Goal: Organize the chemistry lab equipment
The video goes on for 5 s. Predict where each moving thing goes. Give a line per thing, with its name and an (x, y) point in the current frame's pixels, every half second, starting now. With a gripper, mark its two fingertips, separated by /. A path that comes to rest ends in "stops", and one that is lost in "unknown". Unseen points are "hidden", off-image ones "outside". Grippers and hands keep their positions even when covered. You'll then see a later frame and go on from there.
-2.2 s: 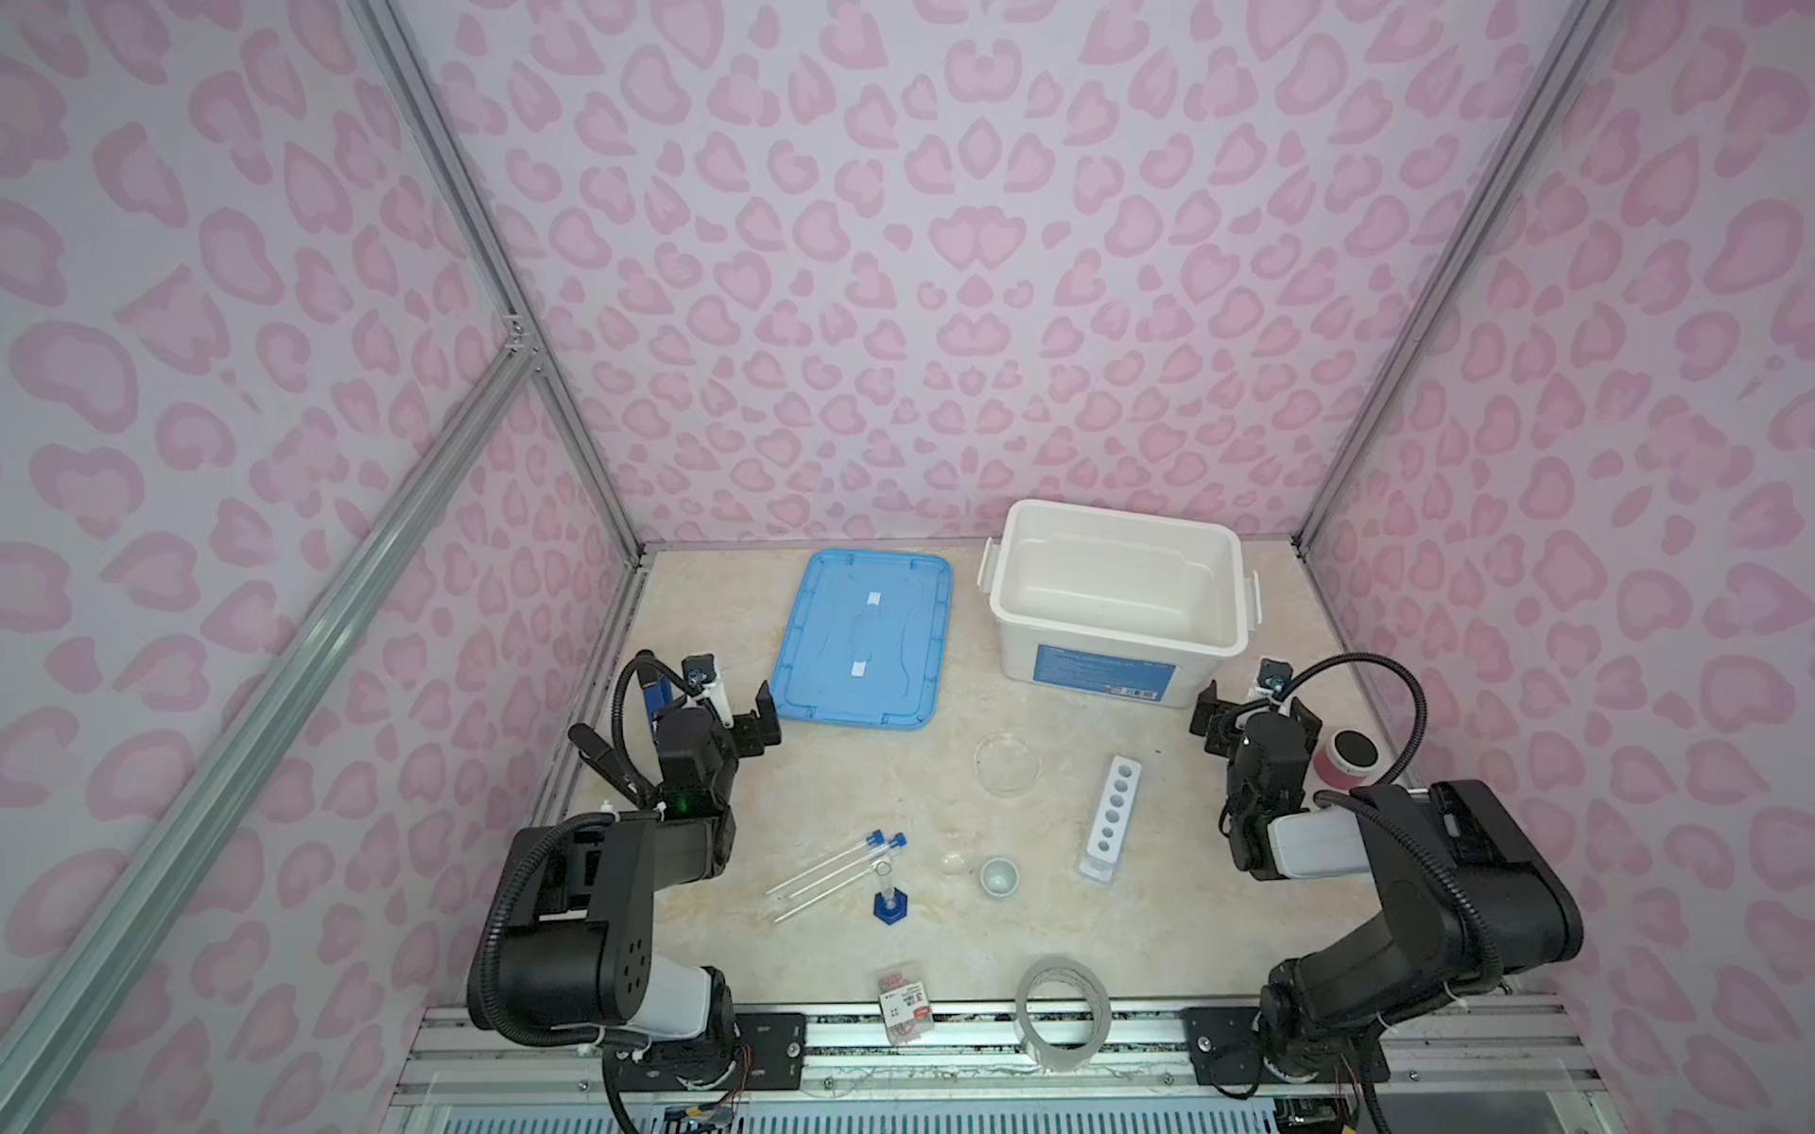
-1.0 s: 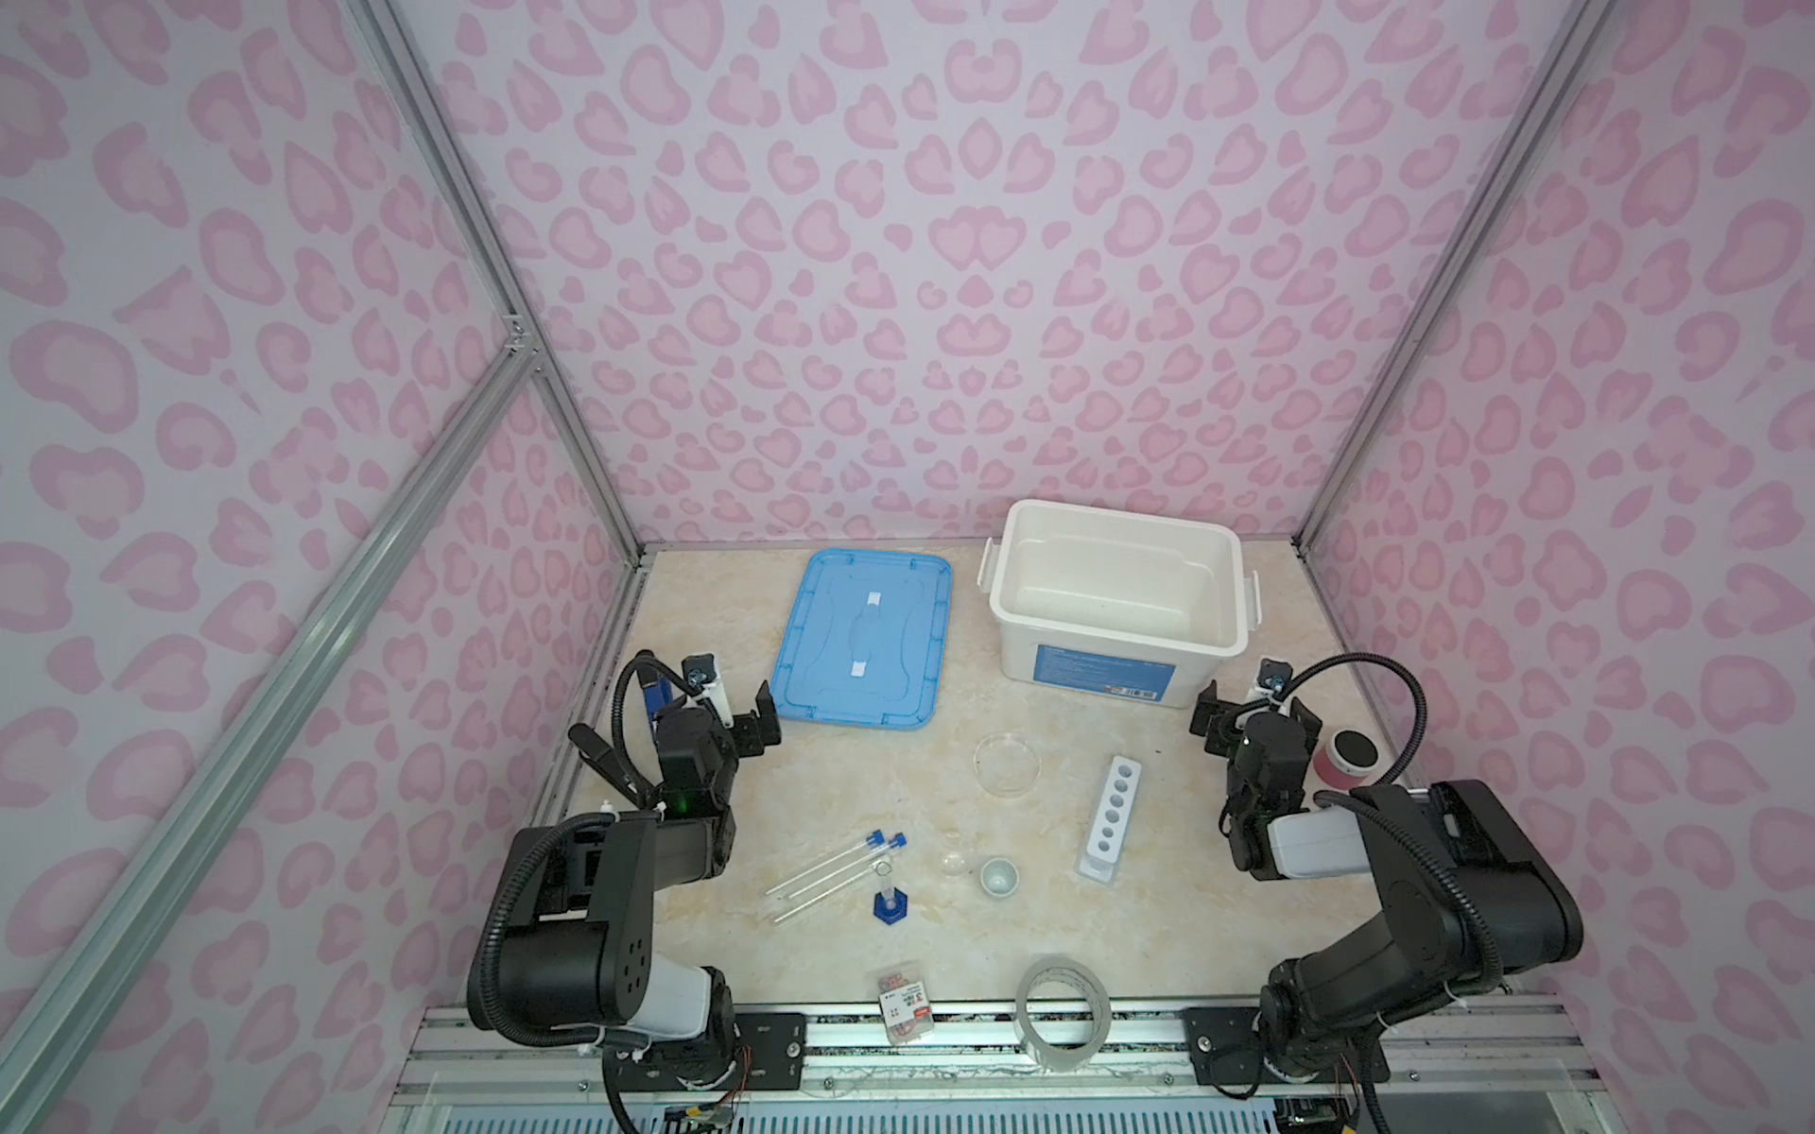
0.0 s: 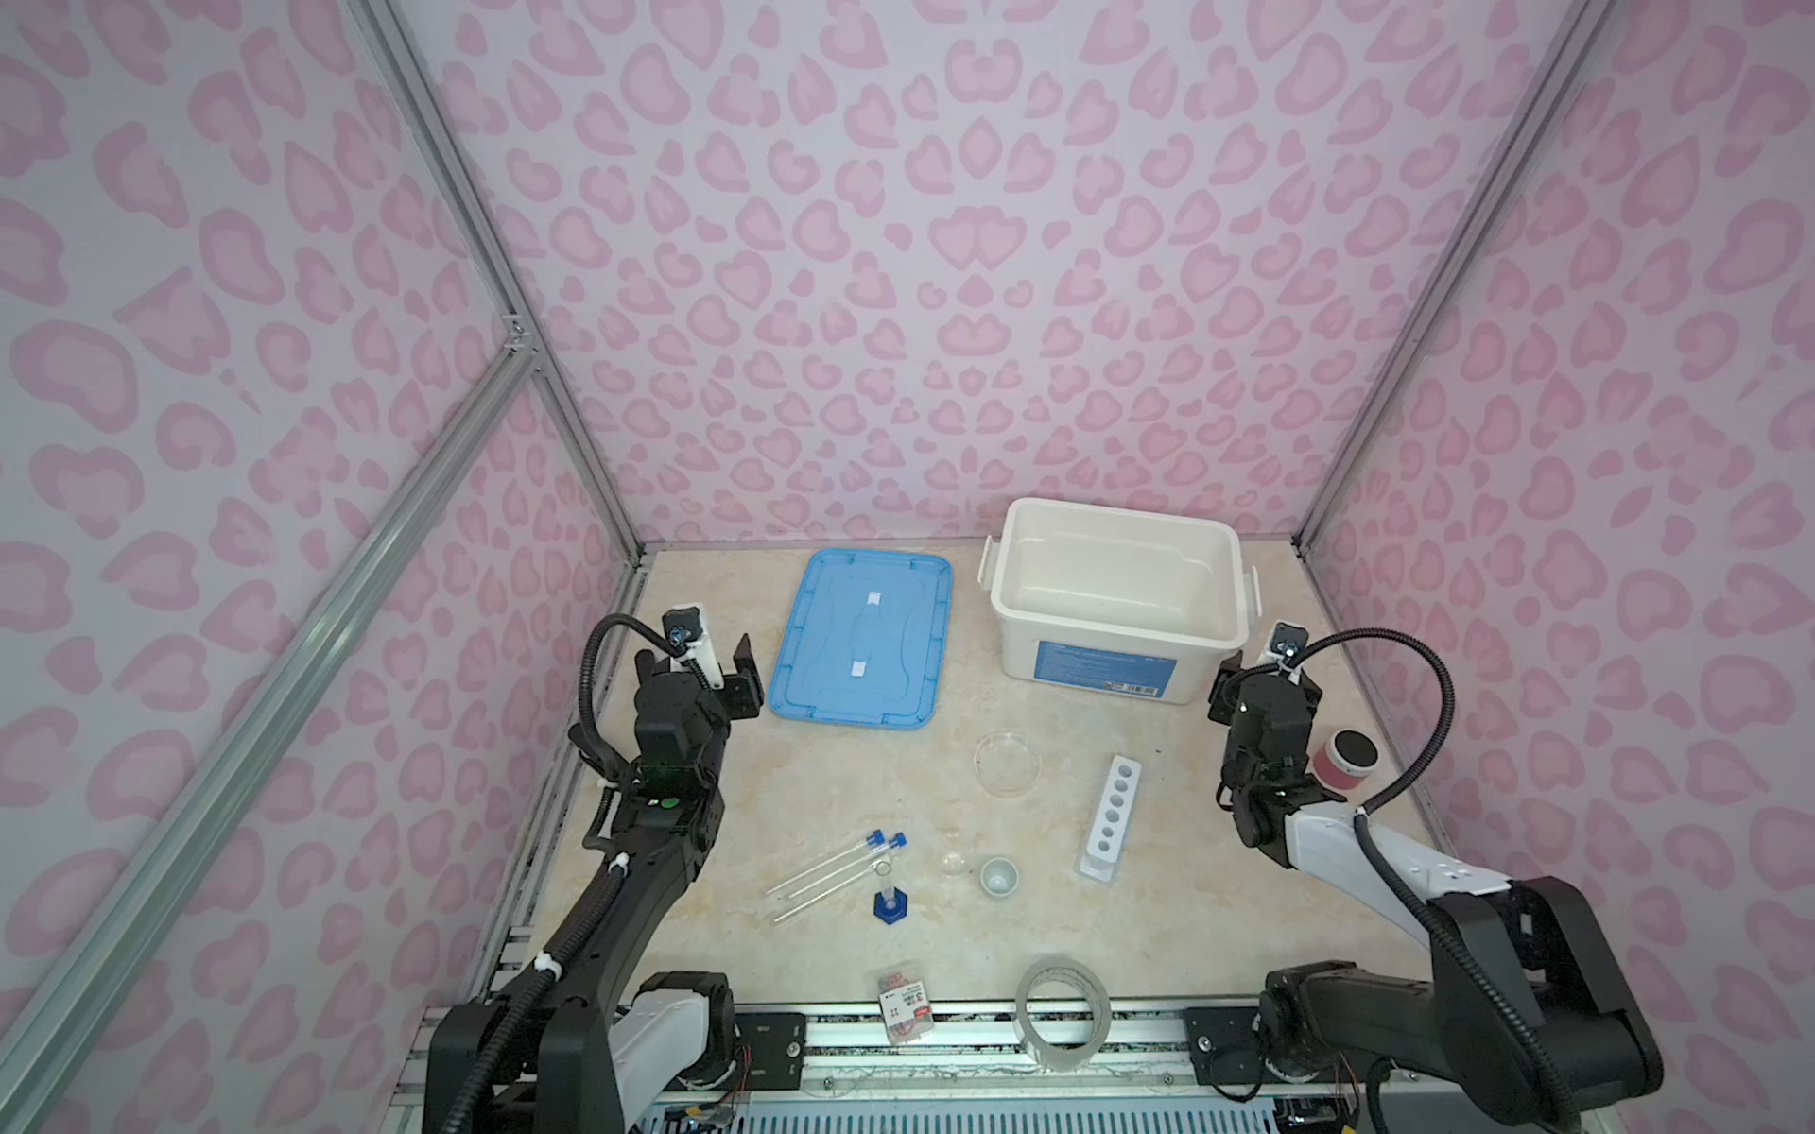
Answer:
clear test tube with blue cap: (822, 865) (822, 865) (822, 865) (822, 865) (822, 865) (822, 863) (820, 855) (820, 845) (835, 829) stops
robot's left gripper: (695, 645)/(746, 640) (775, 669)/(818, 688) (791, 766)/(825, 801) (803, 802)/(831, 843) (814, 818)/(840, 861) (818, 817)/(843, 855) (816, 830)/(832, 856) (829, 832)/(836, 842) (852, 808)/(859, 819) (845, 814)/(857, 831) (830, 826)/(842, 841)
robot's right gripper: (1240, 656)/(1292, 671) (1195, 677)/(1250, 685) (1130, 647)/(1180, 641) (1120, 657)/(1168, 649) stops

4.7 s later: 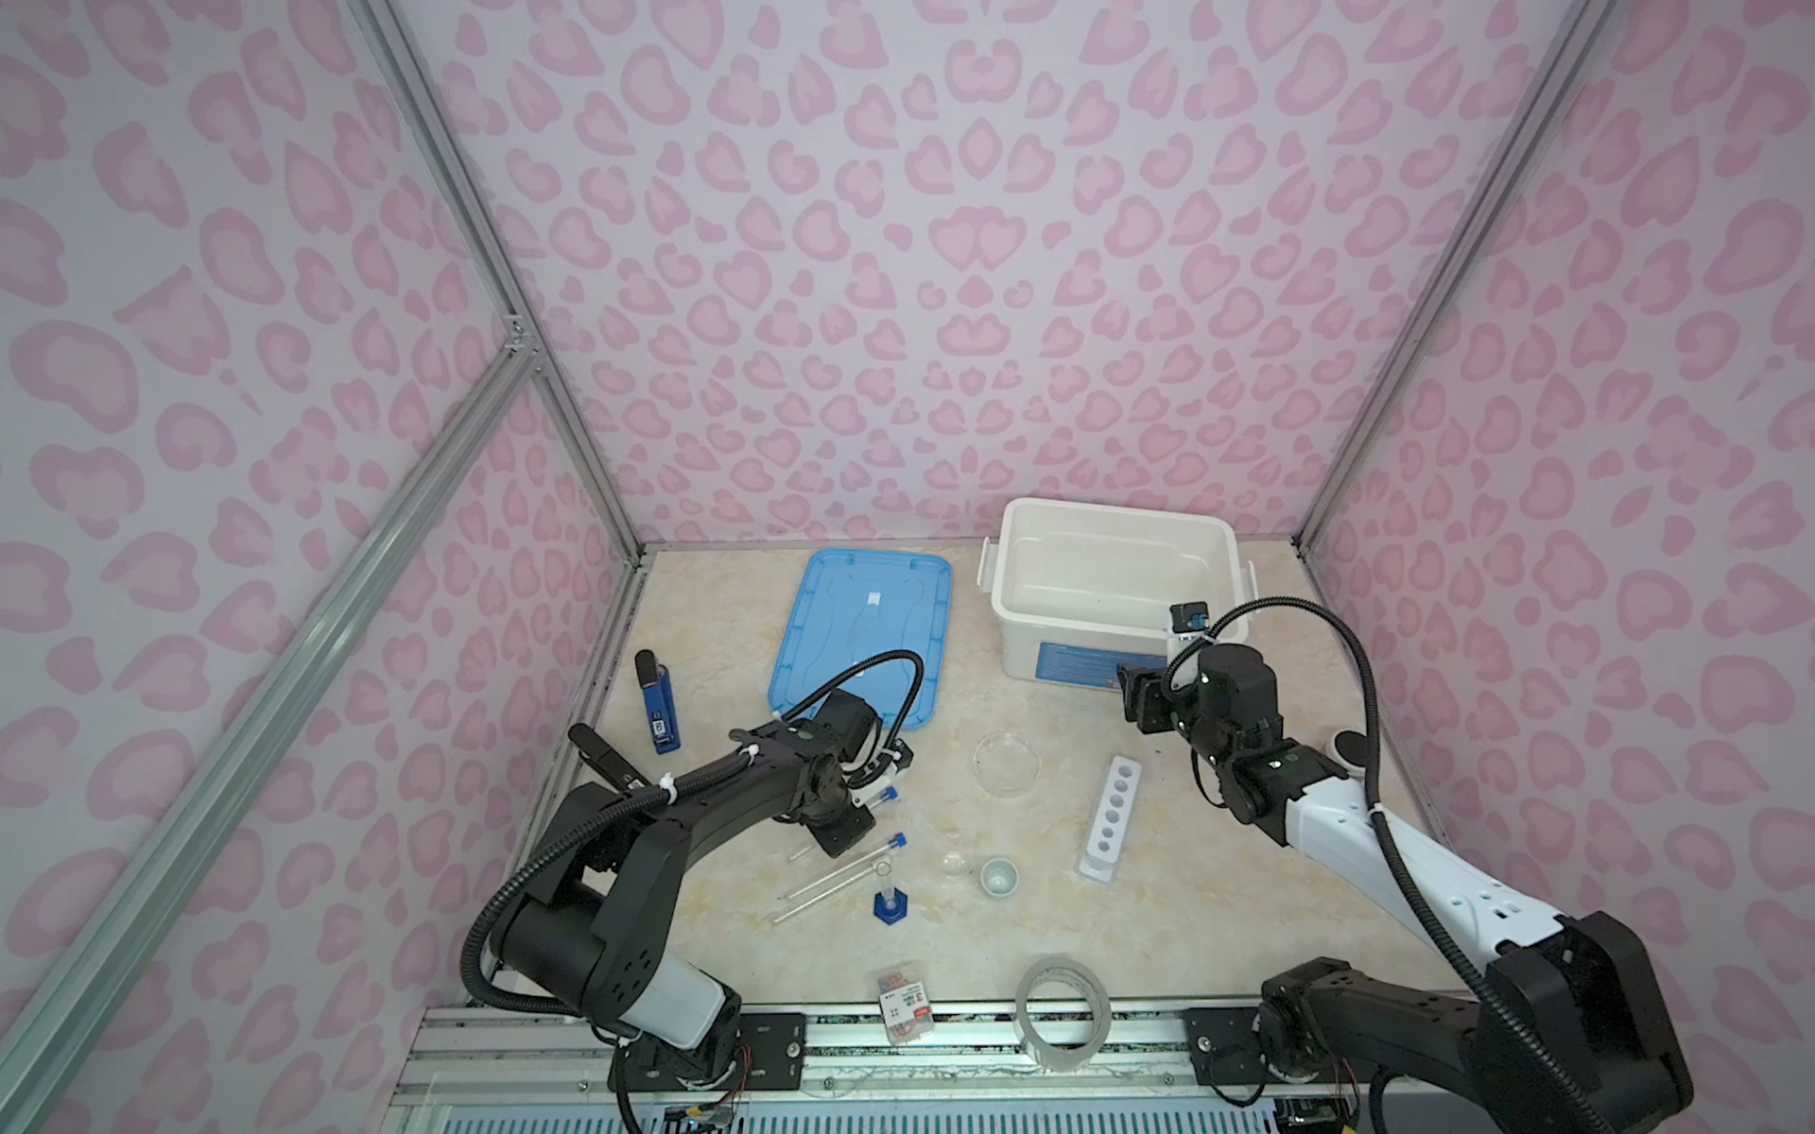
clear test tube with blue cap: (842, 825) (842, 825) (842, 818) (842, 778) (863, 725) (873, 711) (881, 707) stops
robot's left gripper: (840, 819)/(853, 837) (830, 828)/(841, 842) (838, 827)/(844, 835) (836, 786)/(844, 794) (857, 732)/(865, 740) (882, 709)/(889, 718) stops
robot's right gripper: (1120, 667)/(1169, 662) (1118, 667)/(1165, 661) (1116, 669)/(1164, 663) (1084, 670)/(1128, 659) (1030, 669)/(1065, 645) (966, 682)/(996, 652) (932, 671)/(959, 647) (920, 670)/(940, 652) (920, 672)/(933, 659) stops

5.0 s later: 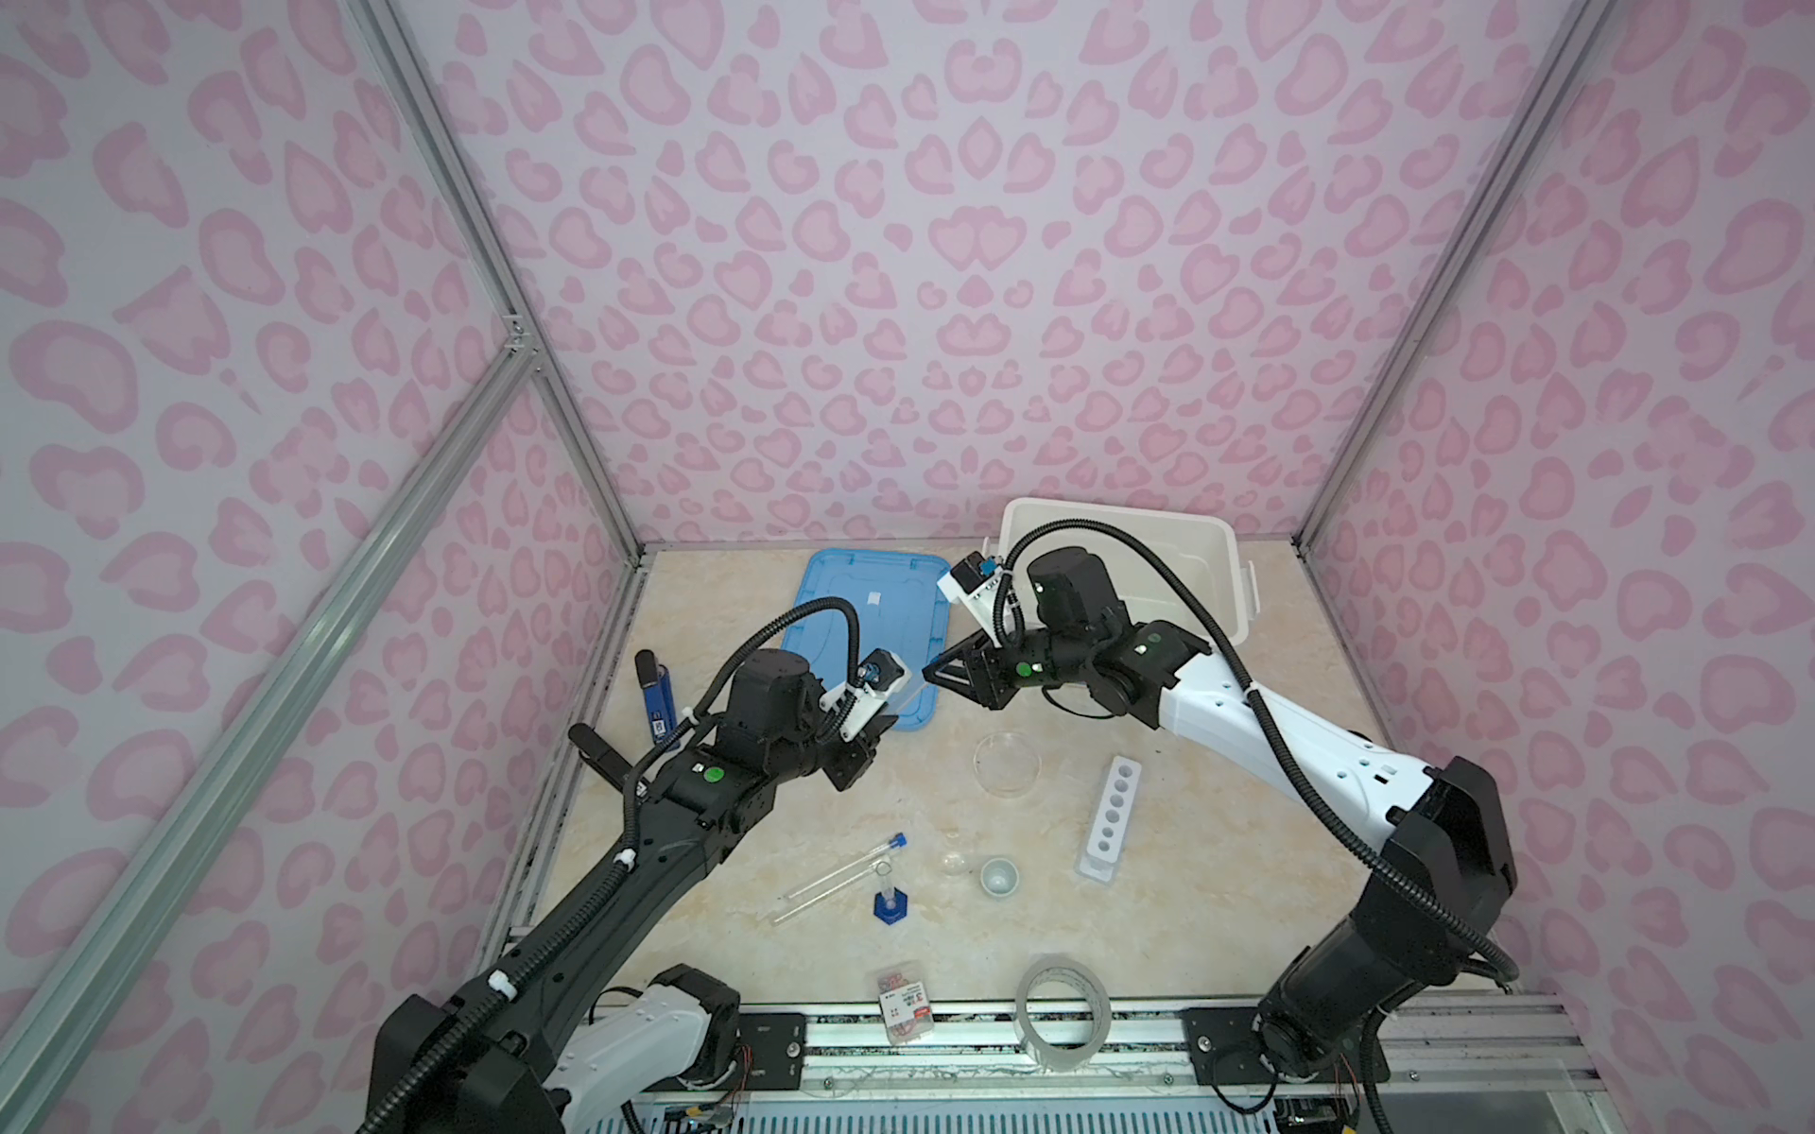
clear test tube with blue cap: (890, 703) (933, 780) (946, 784) (950, 785) stops
robot's left gripper: (886, 708)/(895, 720) (880, 705)/(893, 722) (883, 708)/(897, 727) (905, 724)/(918, 754) (923, 730)/(927, 763) (944, 741)/(944, 773) (944, 758)/(942, 788) (947, 756)/(946, 786) (947, 763)/(946, 790) (942, 773)/(942, 792) (948, 780)/(948, 798)
robot's right gripper: (924, 674)/(933, 667) (928, 674)/(936, 667) (975, 694)/(990, 683) (1027, 684)/(1044, 677) (1034, 671)/(1049, 666) (1039, 663)/(1052, 659) (1051, 660)/(1064, 657) stops

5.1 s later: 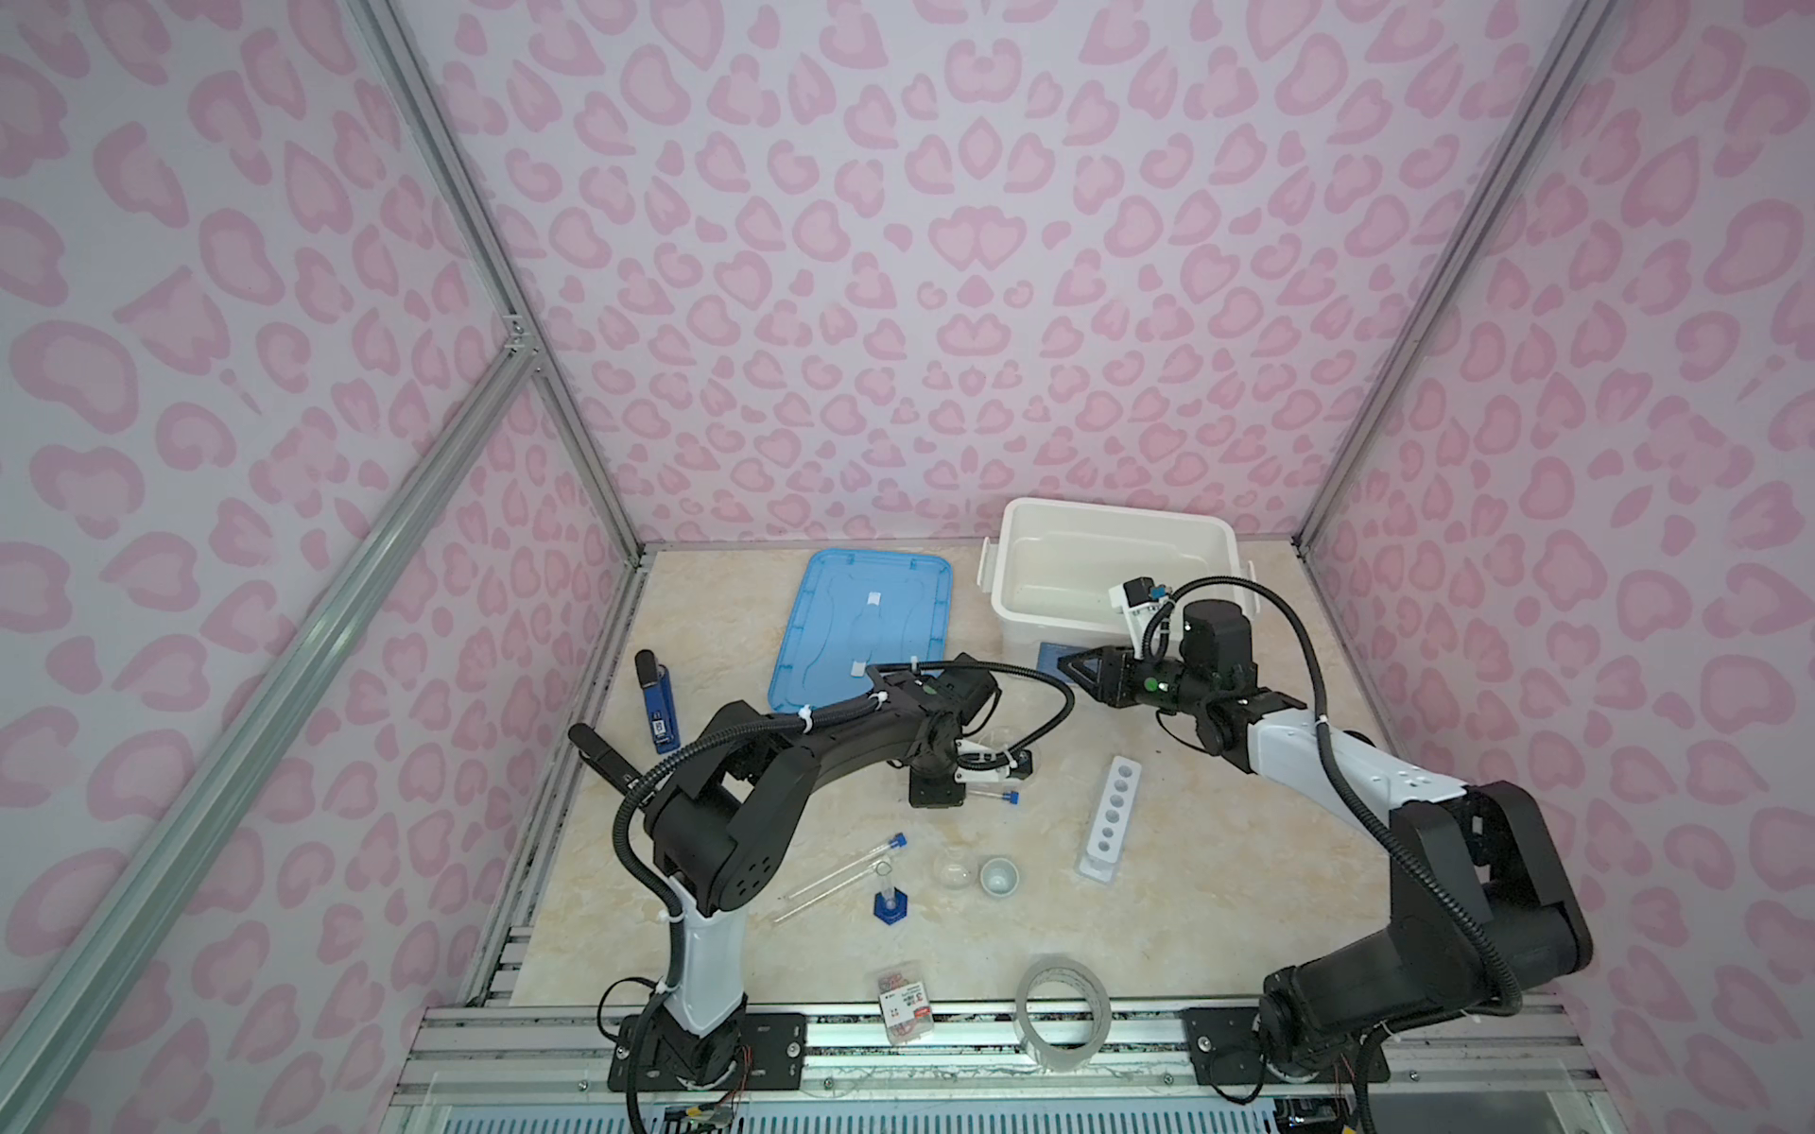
clear test tube with blue cap: (959, 791) (961, 784) (958, 756) (954, 724) (954, 716) (955, 715) (969, 712) (990, 709) (1117, 737) (1143, 748) (1143, 751)
robot's left gripper: (948, 784)/(948, 798) (947, 787)/(947, 799) (951, 756)/(954, 770) (957, 736)/(962, 749) (953, 729)/(959, 742) (955, 726)/(961, 740) (954, 725)/(961, 740) (941, 707)/(957, 738) (912, 672)/(934, 701) stops
robot's right gripper: (1060, 661)/(1072, 660) (1068, 659)/(1081, 658) (1077, 677)/(1097, 673) (1047, 708)/(1072, 694) (995, 713)/(1015, 696) (989, 705)/(1000, 695) (987, 704)/(993, 699) (1013, 703)/(1019, 699) (1111, 710)/(1119, 706) (1145, 728)/(1153, 725) (1151, 728)/(1158, 725)

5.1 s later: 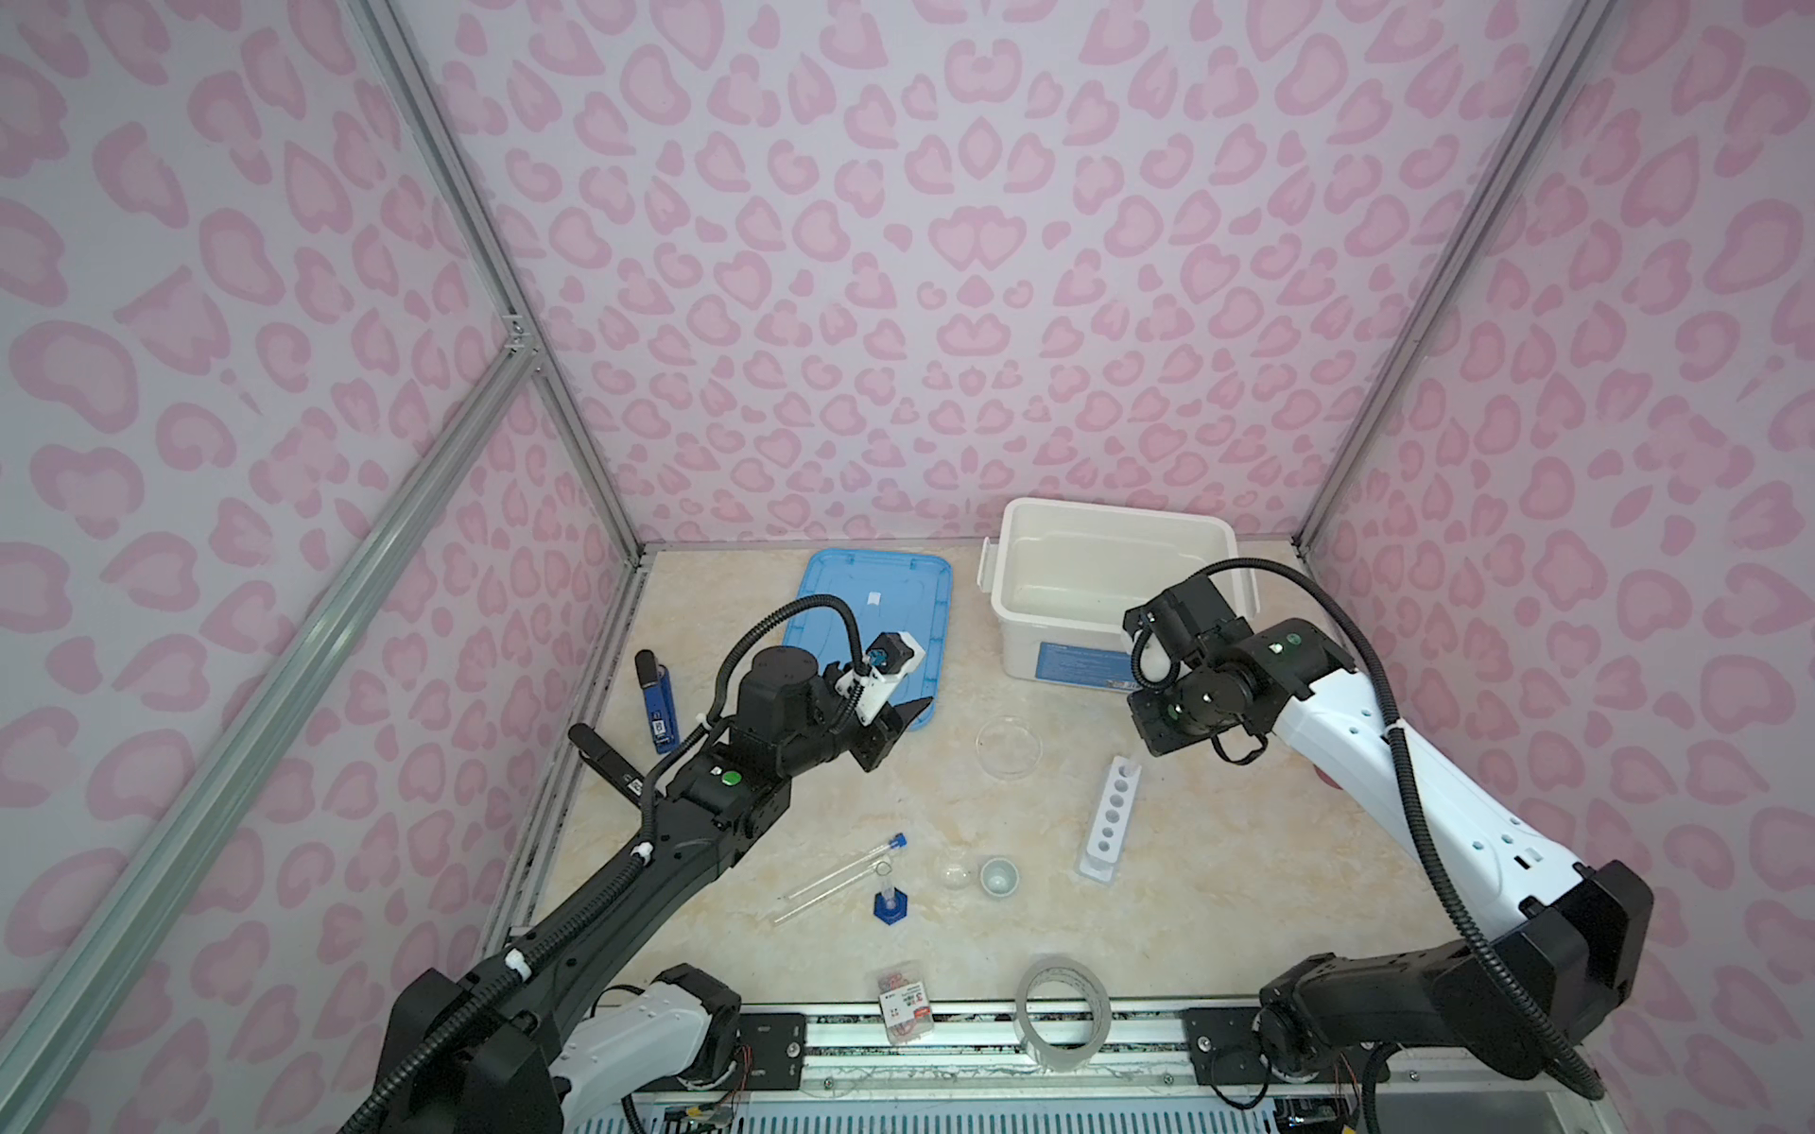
robot's left gripper: (907, 672)/(929, 700) (905, 672)/(928, 700) (903, 680)/(926, 707) (895, 684)/(920, 714) (853, 746)/(878, 777) (824, 809)/(844, 841) (815, 844)/(832, 879) (819, 844)/(836, 877) (824, 846)/(840, 878) stops
robot's right gripper: (1149, 727)/(1157, 725) (1144, 737)/(1152, 734) (1139, 746)/(1148, 743) (1131, 745)/(1157, 737) (1135, 707)/(1167, 695) (1098, 696)/(1127, 685) stops

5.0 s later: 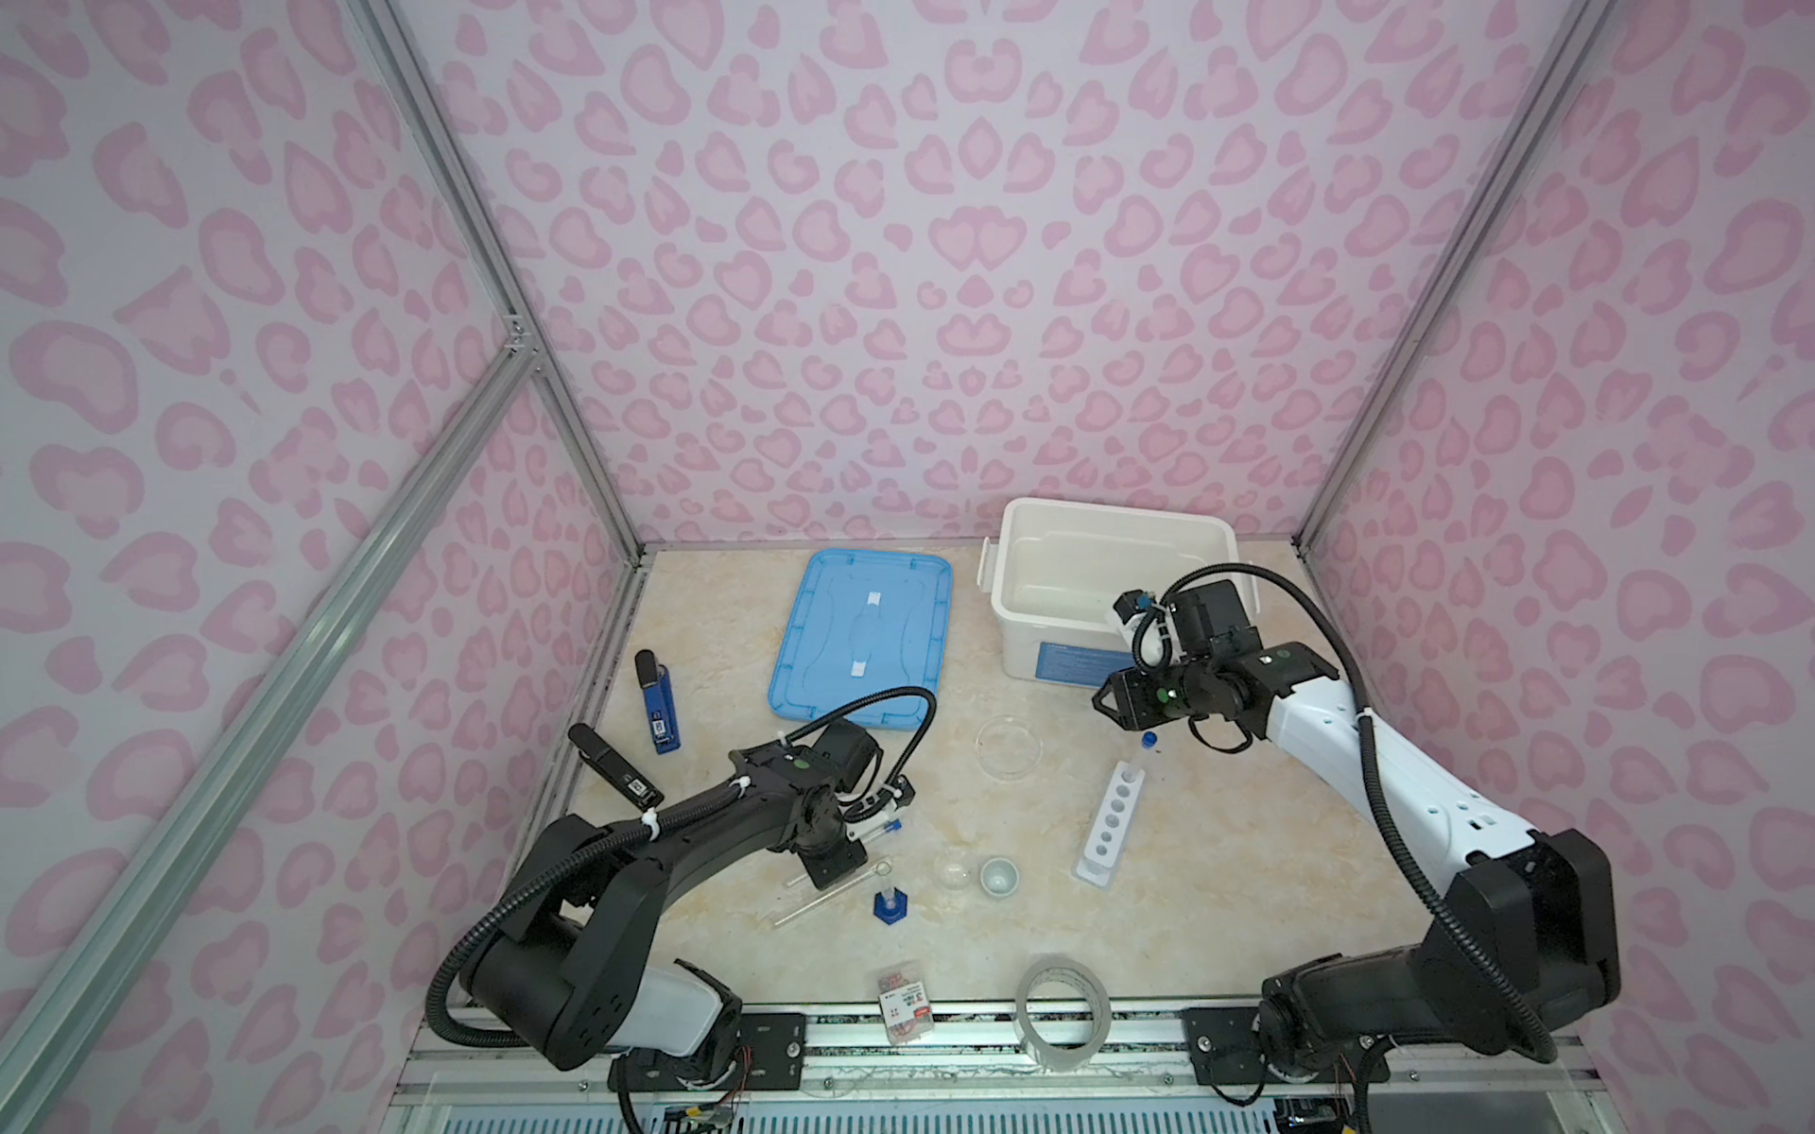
clear test tube with blue cap: (842, 856) (847, 825) (860, 771) (887, 739) (900, 727) stops
robot's left gripper: (834, 854)/(839, 864) (833, 841)/(839, 851) (854, 771)/(861, 780) (900, 731)/(907, 740) (907, 728)/(913, 738) stops
robot's right gripper: (1095, 703)/(1119, 697) (1094, 697)/(1118, 691) (1063, 684)/(1089, 670) (977, 711)/(999, 685) (941, 698)/(962, 673) (932, 706)/(948, 686) (931, 708)/(943, 694) stops

